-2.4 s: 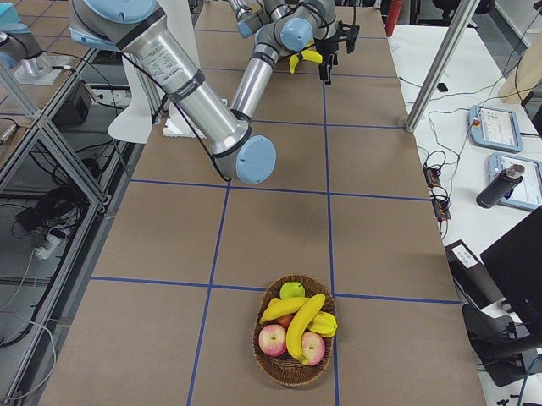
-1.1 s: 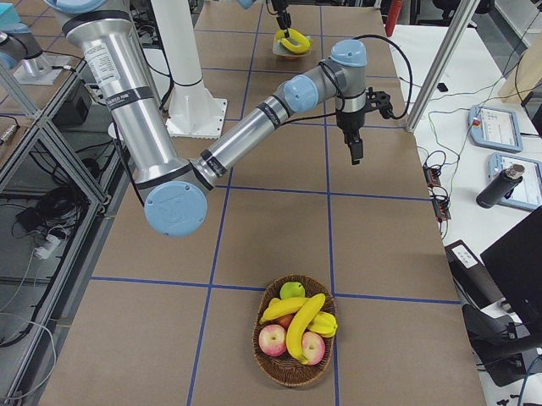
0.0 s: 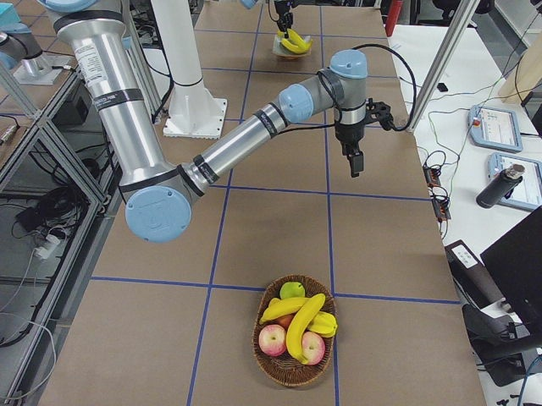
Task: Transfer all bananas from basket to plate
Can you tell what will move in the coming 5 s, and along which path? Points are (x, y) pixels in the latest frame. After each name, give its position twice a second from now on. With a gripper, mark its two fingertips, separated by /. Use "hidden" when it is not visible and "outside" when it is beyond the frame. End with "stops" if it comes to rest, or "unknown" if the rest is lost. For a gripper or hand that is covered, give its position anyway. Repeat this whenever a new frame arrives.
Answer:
robot's left gripper: (290, 37)/(287, 40) (292, 38)/(288, 41) (293, 37)/(288, 42) (294, 37)/(288, 42) (295, 34)/(287, 40) (296, 32)/(288, 37) (300, 31)/(292, 36) stops
robot's right gripper: (347, 156)/(355, 176) (347, 155)/(356, 175) (347, 154)/(356, 175) (348, 154)/(356, 174) (348, 154)/(356, 174) (347, 154)/(356, 174) (342, 167)/(352, 188) (334, 197)/(348, 220) (323, 227)/(341, 251) (318, 264)/(337, 290) (305, 282)/(324, 307)

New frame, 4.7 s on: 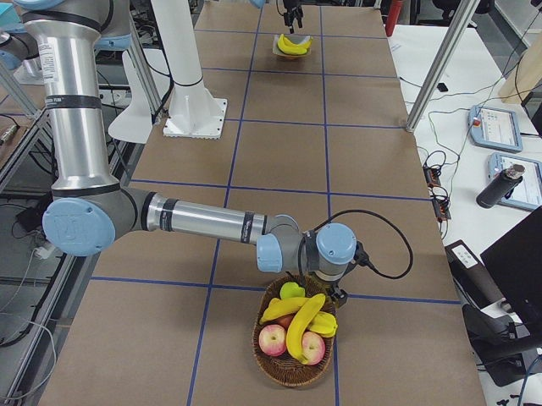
long curved yellow banana: (301, 327) (301, 327) (301, 327) (300, 327) (299, 327) (302, 324) (310, 314) (320, 299) (340, 238) (351, 175) (349, 123)
robot's left gripper: (301, 30)/(293, 35) (301, 30)/(293, 35) (301, 30)/(293, 35) (301, 30)/(293, 35) (301, 30)/(293, 35) (301, 30)/(293, 35) (301, 30)/(293, 35) (301, 30)/(293, 35) (301, 30)/(293, 35) (305, 31)/(298, 36) (314, 33)/(310, 35)
robot's right gripper: (313, 274)/(332, 299) (303, 288)/(323, 313) (306, 295)/(325, 320) (308, 294)/(323, 318) (302, 298)/(315, 320) (303, 301)/(312, 317) (312, 295)/(319, 306) (330, 279)/(338, 289) (359, 239)/(365, 250) (361, 166)/(363, 177) (361, 112)/(359, 121)

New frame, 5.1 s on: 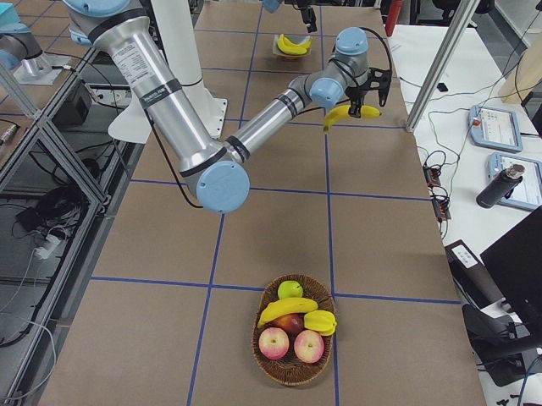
long curved yellow banana: (348, 113) (337, 85) (326, 59) (319, 49) (315, 45) (313, 43) (310, 41) (305, 41) (300, 40) (297, 38) (296, 35)
robot's left gripper: (316, 33)/(312, 33) (318, 34)/(315, 30) (307, 44)/(304, 37) (302, 47)/(297, 39) (301, 47)/(297, 41) (300, 47)/(298, 43) (300, 47)/(298, 44) (300, 49)/(298, 46) (293, 47)/(292, 45) (284, 42)/(282, 41) (287, 34)/(285, 34)
robot's right gripper: (360, 102)/(357, 111) (350, 76)/(346, 84) (339, 54)/(335, 63) (329, 42)/(325, 51) (321, 36)/(318, 45) (320, 36)/(317, 45) (321, 29)/(316, 50) (330, 42)/(326, 65) (347, 81)/(345, 101) (353, 128)/(358, 148) (357, 170)/(369, 191)

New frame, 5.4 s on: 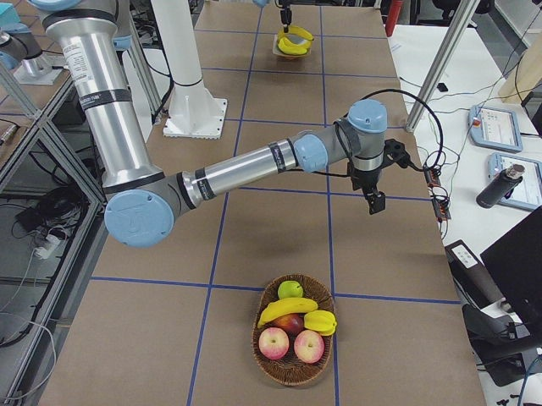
long curved yellow banana: (296, 33) (295, 34) (293, 37) (292, 39) (292, 39) (291, 40) stops
robot's right gripper: (357, 190)/(373, 212) (357, 192)/(373, 213) (357, 192)/(373, 214) (357, 192)/(373, 214) (357, 192)/(373, 214) (357, 192)/(373, 214) (357, 191)/(373, 213) (358, 191)/(374, 213) (356, 193)/(372, 216) (339, 213)/(355, 235) (300, 254)/(316, 278)

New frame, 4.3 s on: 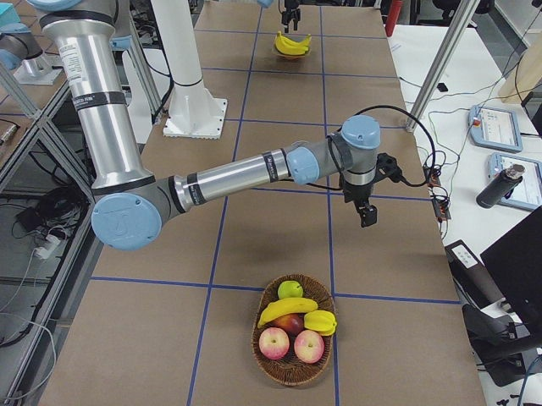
shorter yellow banana: (286, 308) (286, 308) (286, 308) (286, 308) (287, 308) (287, 307) (287, 307) (290, 305) (303, 294) (322, 278) (353, 240)
robot's right gripper: (349, 202)/(365, 224) (320, 234)/(336, 257) (279, 277)/(294, 302) (270, 300)/(282, 327) (274, 299)/(284, 326) (270, 298)/(280, 324) (272, 301)/(279, 317) (276, 303)/(282, 314) (286, 294)/(292, 304) (304, 280)/(311, 291) (339, 236)/(348, 245)

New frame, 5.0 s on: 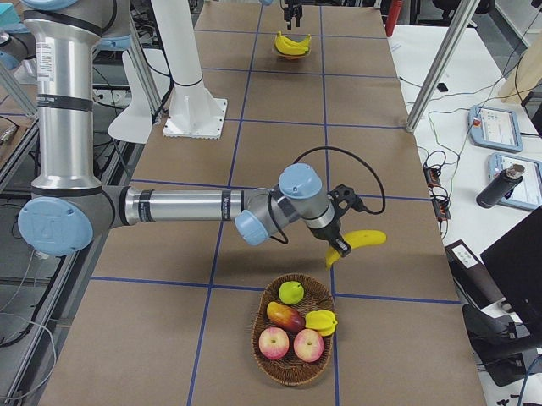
shorter yellow banana: (353, 243) (349, 187) (346, 132) (339, 97) (331, 82) (322, 73) (317, 69) (317, 65) stops
robot's left gripper: (298, 29)/(290, 32) (301, 30)/(294, 31) (312, 30)/(308, 30) (318, 29)/(320, 26) (320, 43)/(328, 39) (327, 48)/(338, 42) (327, 54)/(338, 49) (322, 61)/(334, 57) (322, 64)/(330, 60) stops
robot's right gripper: (338, 240)/(347, 249) (346, 172)/(356, 179) (337, 123)/(345, 128) (326, 103)/(334, 106) (320, 86)/(327, 87) (310, 82)/(317, 83) (306, 74)/(312, 74) (306, 71)/(312, 71) (306, 71)/(312, 71) (306, 70)/(312, 70) (303, 66)/(314, 67)

